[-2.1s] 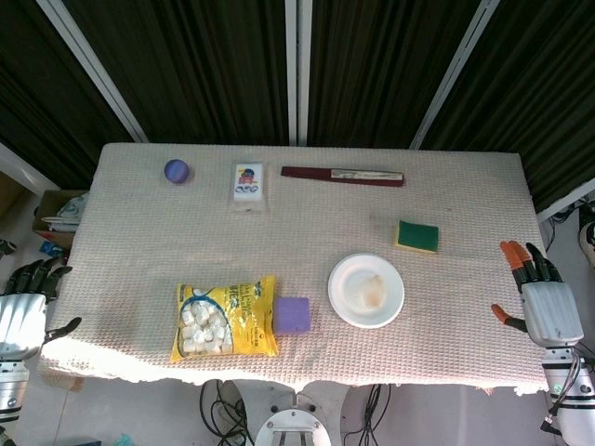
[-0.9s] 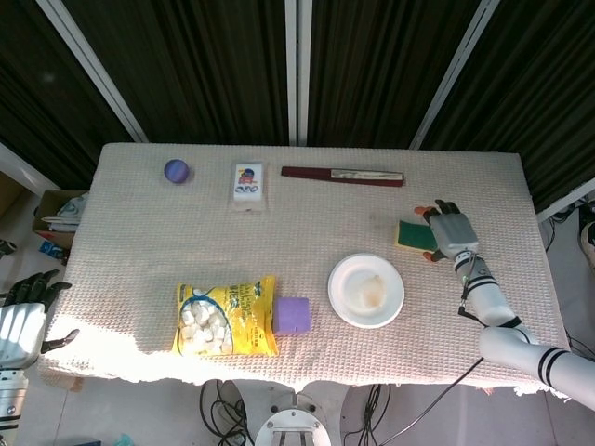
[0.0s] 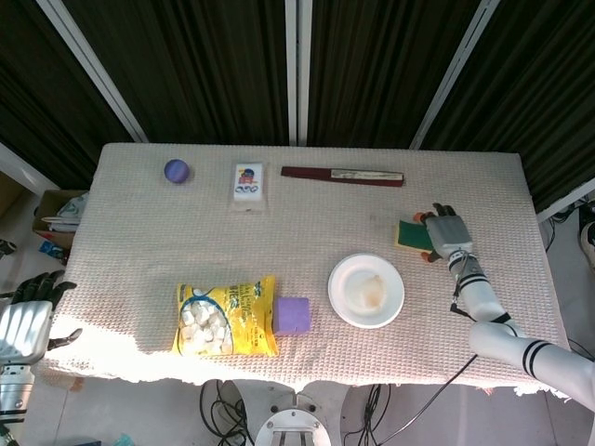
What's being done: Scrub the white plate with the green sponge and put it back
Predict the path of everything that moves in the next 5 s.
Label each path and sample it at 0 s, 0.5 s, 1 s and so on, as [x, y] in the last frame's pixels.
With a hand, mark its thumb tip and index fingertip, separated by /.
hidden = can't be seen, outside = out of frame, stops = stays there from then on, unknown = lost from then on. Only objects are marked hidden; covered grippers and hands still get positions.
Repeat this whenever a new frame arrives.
green and yellow sponge: [416, 237] [416, 236] [415, 236] [396, 264] [376, 278] [365, 284] [364, 288] [368, 289] [368, 282] [369, 284] [372, 277]
white plate: [366, 291] [366, 291] [366, 291] [364, 291] [358, 293] [352, 297] stops
right robot hand: [422, 255]/[415, 218] [423, 249]/[416, 222] [427, 249]/[412, 220] [406, 273]/[389, 254] [384, 286]/[365, 268] [372, 293]/[353, 274] [370, 296]/[351, 281] [373, 298]/[352, 287] [372, 293]/[352, 281] [373, 295]/[352, 283] [376, 287]/[355, 274]

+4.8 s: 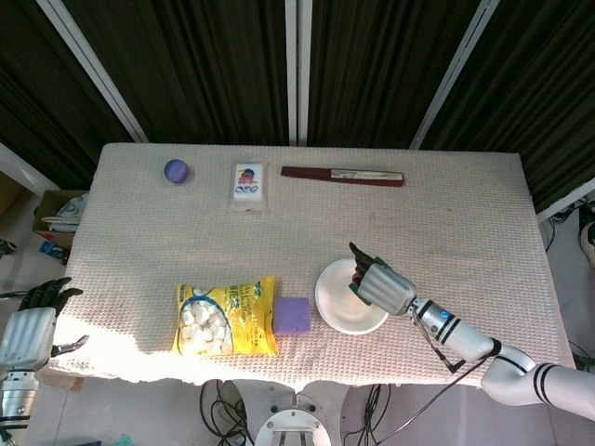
green and yellow sponge: [369, 282] [376, 270] [379, 267] [376, 271] [380, 264] [368, 272] [366, 282] [376, 279] [379, 279] [386, 272] [378, 269]
right robot hand: [374, 292]/[353, 279] [379, 280]/[358, 267] [381, 277]/[360, 264] [378, 280]/[357, 268] [382, 273]/[361, 261] [370, 282]/[349, 270] [367, 292]/[345, 282] [377, 290]/[355, 279] [380, 291]/[359, 281] [386, 283]/[365, 274] [378, 280]/[357, 270]

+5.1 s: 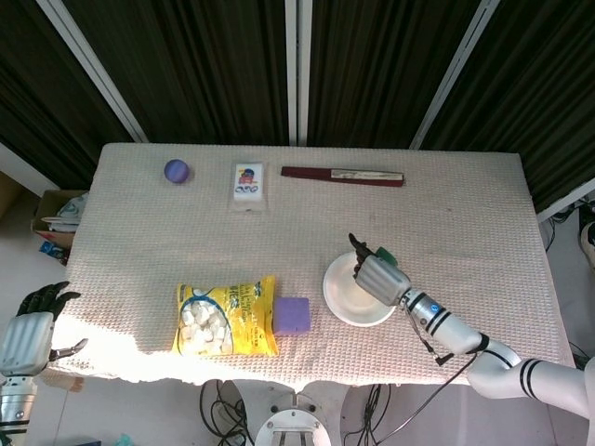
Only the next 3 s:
green and yellow sponge: [377, 269] [378, 273] [387, 253] [388, 239] [385, 223] [378, 222] [378, 222]
left robot hand: [86, 339]/[80, 295] [86, 340]/[79, 295] [86, 342]/[77, 296] [85, 341]/[77, 296] [84, 341]/[77, 296] [88, 336]/[80, 290] [92, 325]/[84, 280]
right robot hand: [377, 280]/[355, 269] [378, 284]/[357, 275] [386, 265]/[365, 254] [387, 251]/[367, 236] [388, 235]/[372, 210] [396, 239]/[380, 202] [478, 274]/[472, 219]

